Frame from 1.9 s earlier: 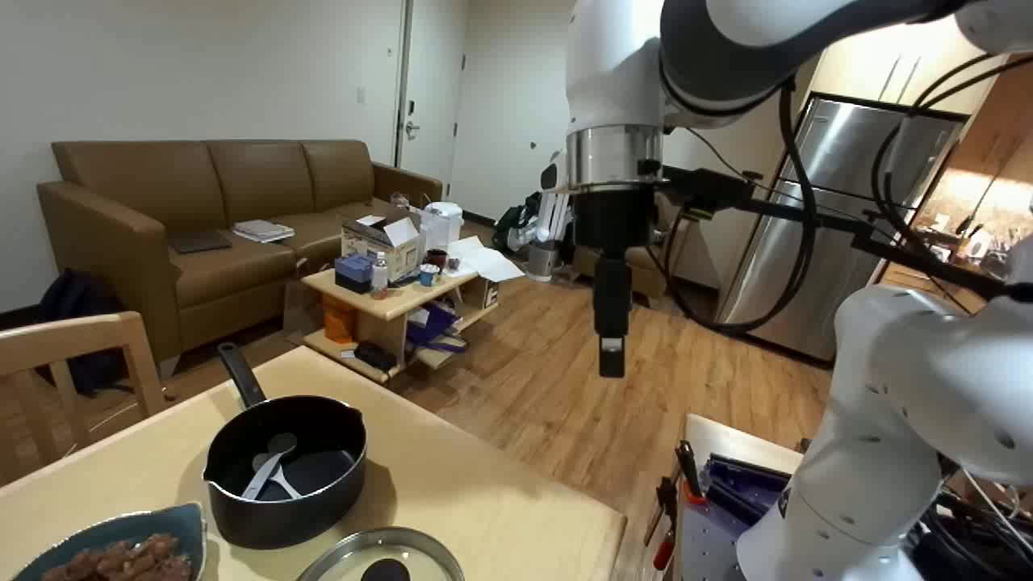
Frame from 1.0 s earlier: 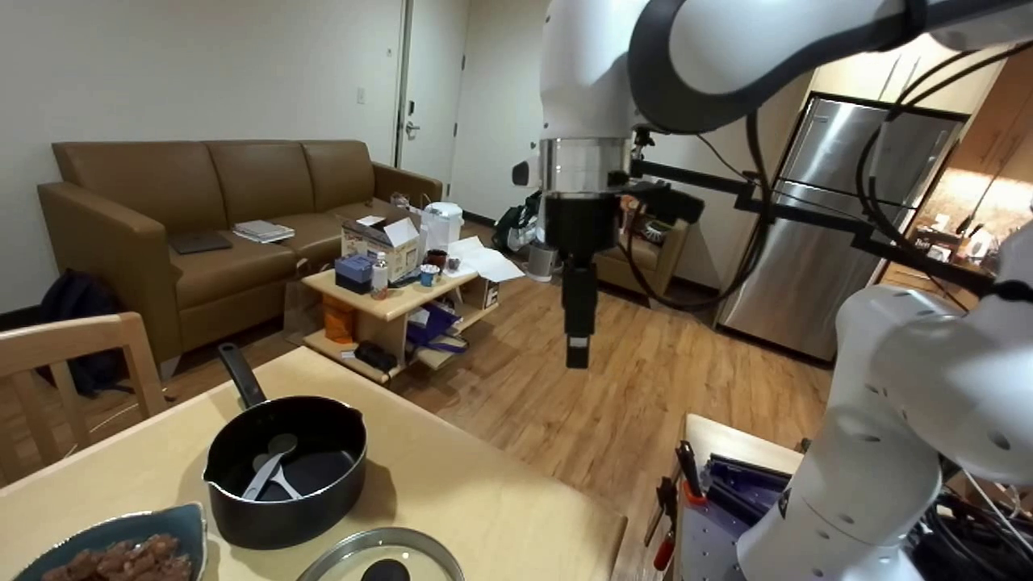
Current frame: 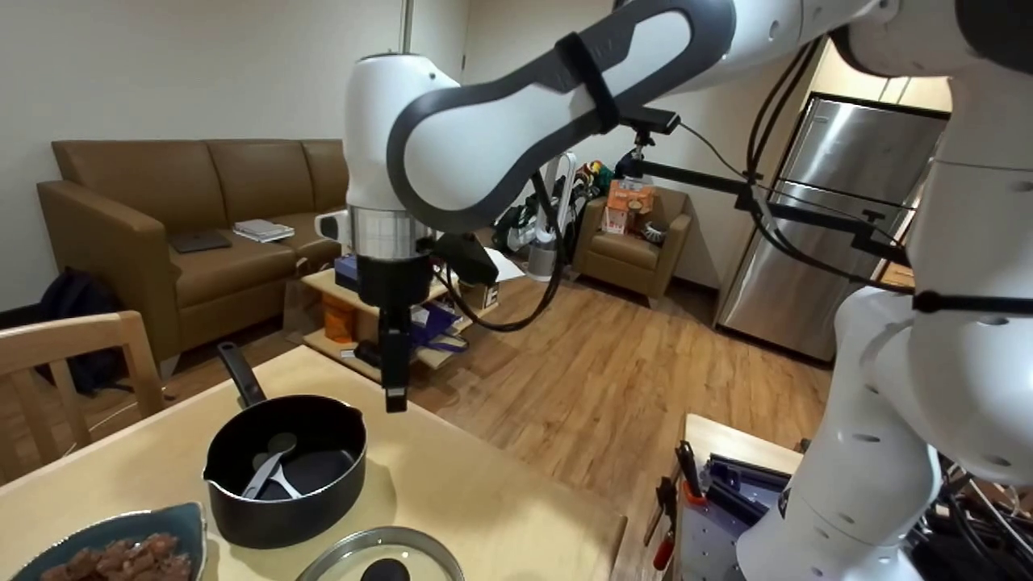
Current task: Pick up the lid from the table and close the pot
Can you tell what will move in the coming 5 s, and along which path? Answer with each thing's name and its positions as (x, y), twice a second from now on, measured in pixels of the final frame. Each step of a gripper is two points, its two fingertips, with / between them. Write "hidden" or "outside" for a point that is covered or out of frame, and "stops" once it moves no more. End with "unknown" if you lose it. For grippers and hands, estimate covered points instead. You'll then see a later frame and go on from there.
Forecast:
glass pot lid with black knob: (381, 573) (381, 573) (381, 573) (381, 573) (384, 573) (395, 575) (403, 576) stops
gripper: (398, 367)/(397, 408) (366, 440)/(358, 494) (373, 478)/(356, 540) (379, 470)/(370, 531) (356, 520)/outside (371, 575)/outside (391, 579)/outside outside (419, 564)/outside (414, 550)/outside outside

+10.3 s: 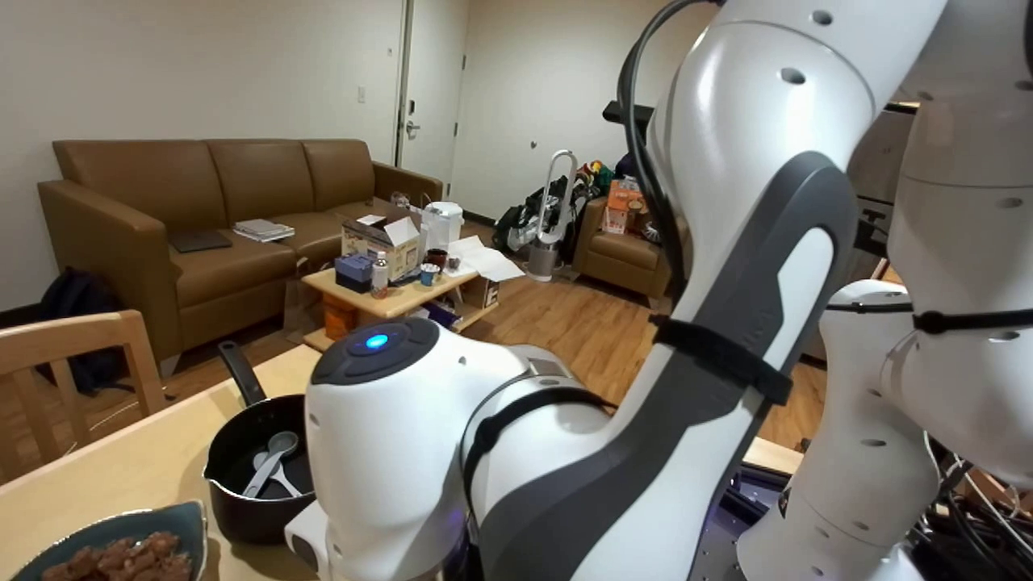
glass pot lid with black knob: hidden hidden hidden hidden hidden (356, 557) (325, 458) (323, 433) (328, 424) (329, 386) (331, 347)
gripper: outside outside outside outside outside (378, 529)/outside (352, 394)/(342, 442) (352, 392)/(342, 441) (366, 382)/(356, 430) (364, 311)/(355, 352) (357, 306)/(349, 347)

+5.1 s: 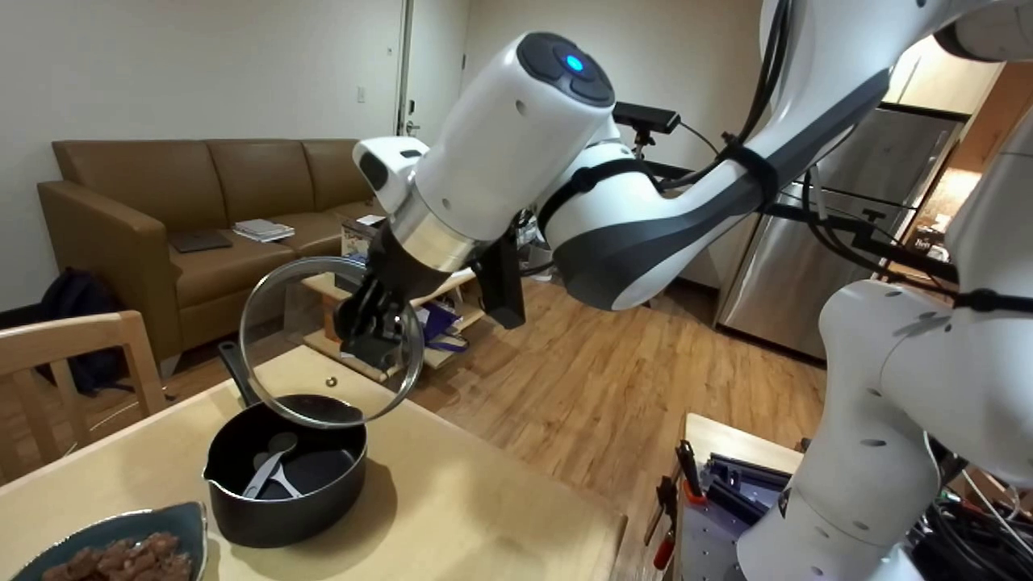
glass pot lid with black knob: (331, 342) (339, 383) (347, 423) (356, 475) (360, 499) (360, 515) (362, 493) (365, 489) (368, 494) (390, 475) (408, 432)
gripper: (357, 306)/(349, 347) (364, 326)/(356, 367) (370, 391)/(363, 431) (376, 423)/(367, 463) (380, 449)/(371, 488) (379, 466)/(371, 507) (385, 444)/(374, 483) (386, 446)/(376, 485) (386, 447)/(376, 486) (398, 444)/(389, 483) (433, 376)/(428, 412)

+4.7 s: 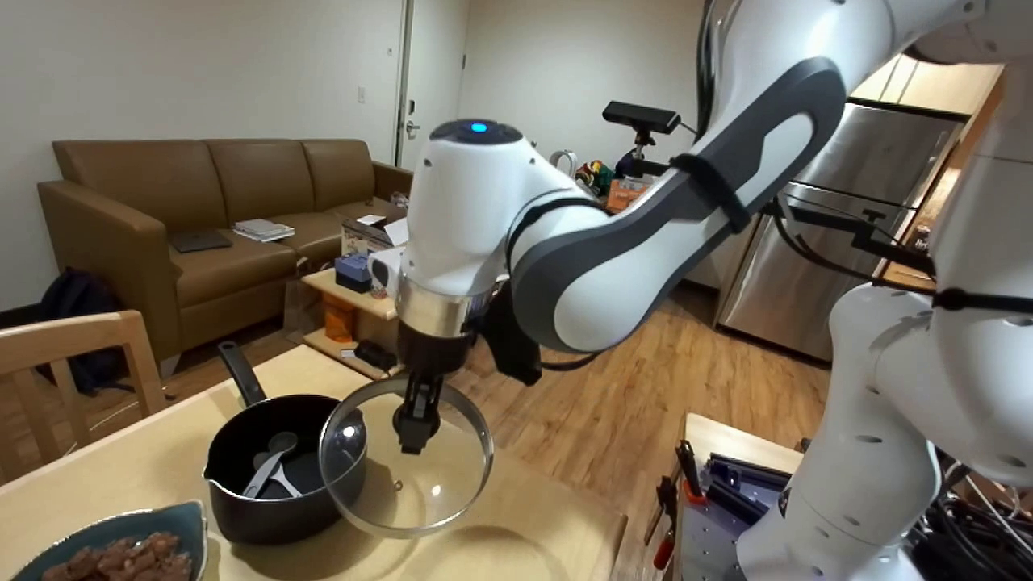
glass pot lid with black knob: (405, 458) (410, 408) (400, 393) (409, 401) (367, 360) (347, 338) (341, 380) (336, 422) (317, 375) (298, 322) (291, 325)
gripper: (419, 413)/(411, 450) (422, 361)/(425, 395) (403, 348)/(414, 378) (417, 360)/(429, 391) (370, 312)/(390, 341) (352, 294)/(370, 319) (368, 347)/(387, 374) (343, 394)/(368, 420) (322, 294)/(350, 317) (297, 263)/(330, 284) (295, 281)/(329, 301)

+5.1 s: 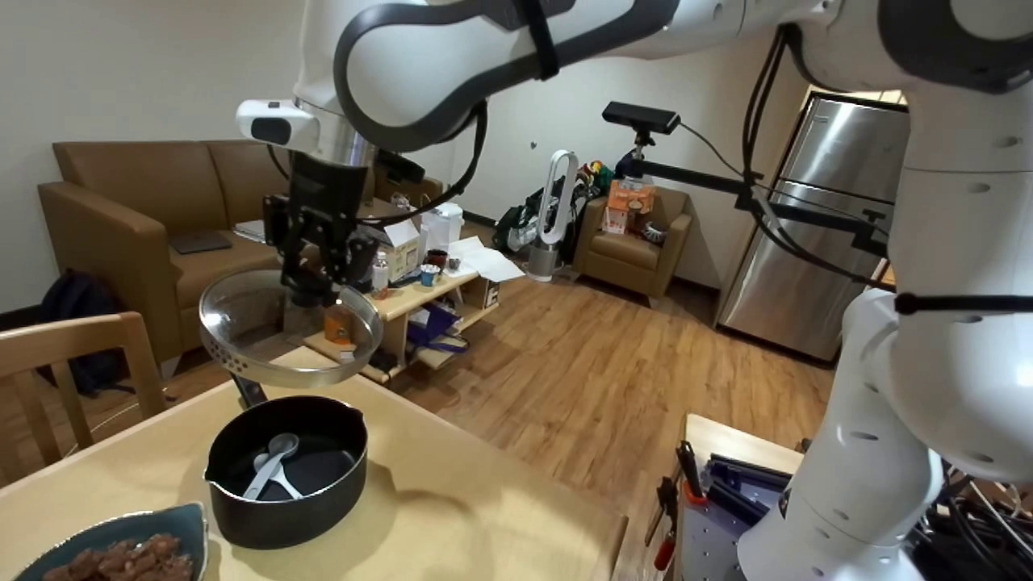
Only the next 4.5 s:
glass pot lid with black knob: (290, 328) (292, 343) (305, 376) (297, 407) (290, 421) (299, 430) (292, 446) (283, 448) stops
gripper: (292, 283)/(328, 302) (288, 300)/(327, 313) (300, 336)/(339, 342) (290, 369)/(328, 371) (283, 383)/(317, 386) (294, 388)/(324, 394) (289, 410)/(317, 417) (274, 406)/(302, 417) (270, 417)/(303, 430) (249, 370)/(298, 384)

